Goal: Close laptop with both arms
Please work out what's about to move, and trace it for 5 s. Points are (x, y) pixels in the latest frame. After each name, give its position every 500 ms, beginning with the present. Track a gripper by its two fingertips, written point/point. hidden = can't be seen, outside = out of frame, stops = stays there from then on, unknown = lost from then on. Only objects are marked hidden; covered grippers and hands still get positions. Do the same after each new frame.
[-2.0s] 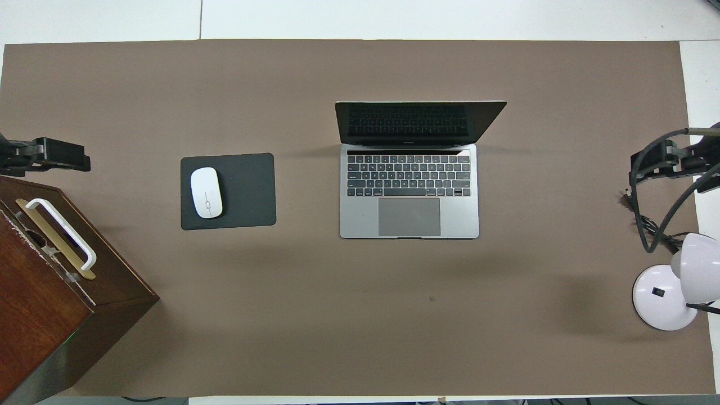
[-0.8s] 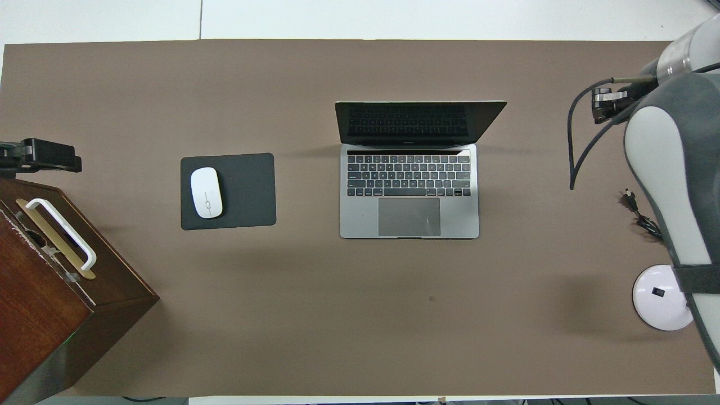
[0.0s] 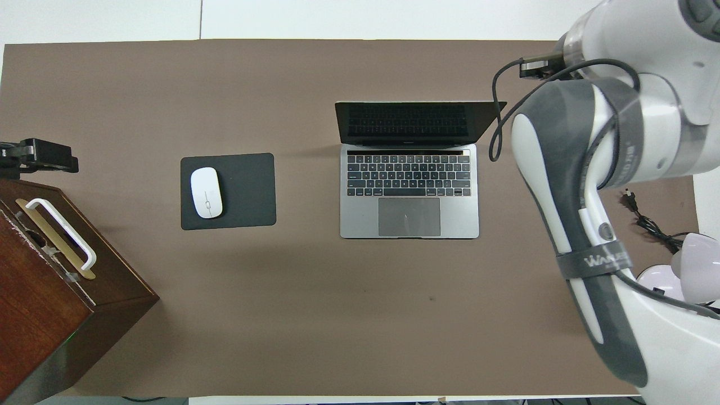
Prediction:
robot's left gripper: (68, 164)/(17, 171) (51, 161)/(50, 161) (71, 140)/(70, 140) (150, 130)/(150, 130) (224, 152)/(223, 152) (295, 183)/(295, 183) (333, 202)/(332, 201) (352, 216)/(352, 216) (358, 222)/(358, 221) stops
robot's right gripper: (537, 70)/(536, 70) (477, 70)/(476, 70) (478, 51)/(477, 51) (466, 57)/(466, 57) (469, 61)/(469, 61) (462, 64)/(462, 64) (452, 73)/(452, 72) (449, 77)/(448, 77) (444, 79)/(444, 79) (438, 86)/(438, 86) (412, 113)/(412, 113)

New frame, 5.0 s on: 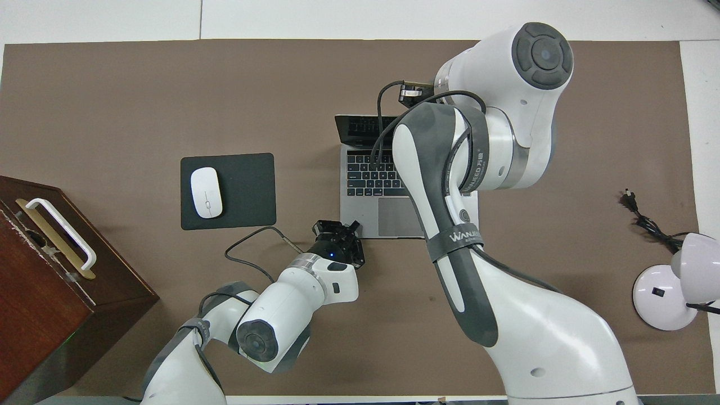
silver laptop: (412, 175) (412, 182) (412, 189) stops
robot's right gripper: (412, 115)/(411, 114) (411, 135)/(411, 135) (419, 161)/(419, 161) (419, 182)/(418, 182) (429, 189)/(428, 189) (443, 195)/(442, 195) (445, 197)/(445, 196) (444, 202)/(444, 202) (445, 207)/(444, 207) stops

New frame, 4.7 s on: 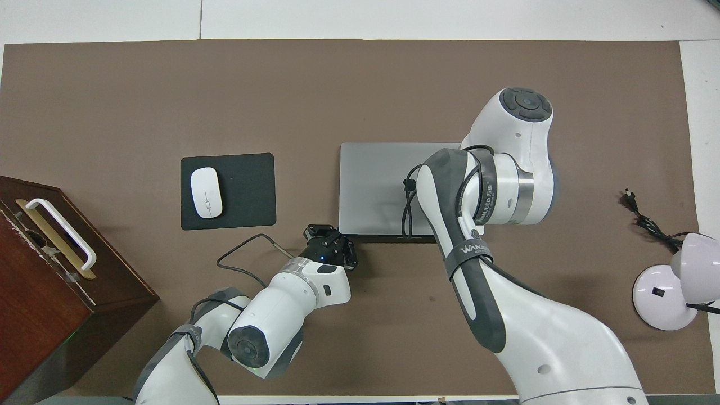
robot's left gripper: (348, 225)/(347, 225) (347, 225)/(347, 225) (347, 225)/(347, 225) (347, 225)/(347, 225) (346, 226)/(346, 226) (326, 237)/(326, 237) (299, 244)/(298, 244) (240, 234)/(239, 233) (206, 232)/(169, 220) (127, 211)/(72, 207) (83, 189)/(22, 188)
robot's right gripper: (444, 209)/(444, 209) (444, 209)/(444, 209) (444, 207)/(444, 207) (459, 198)/(459, 198) (491, 174)/(491, 174) (519, 164)/(519, 163) (561, 164)/(540, 159) (618, 161)/(572, 155) (673, 154)/(624, 150) (702, 167)/(647, 167) (709, 182)/(647, 176)

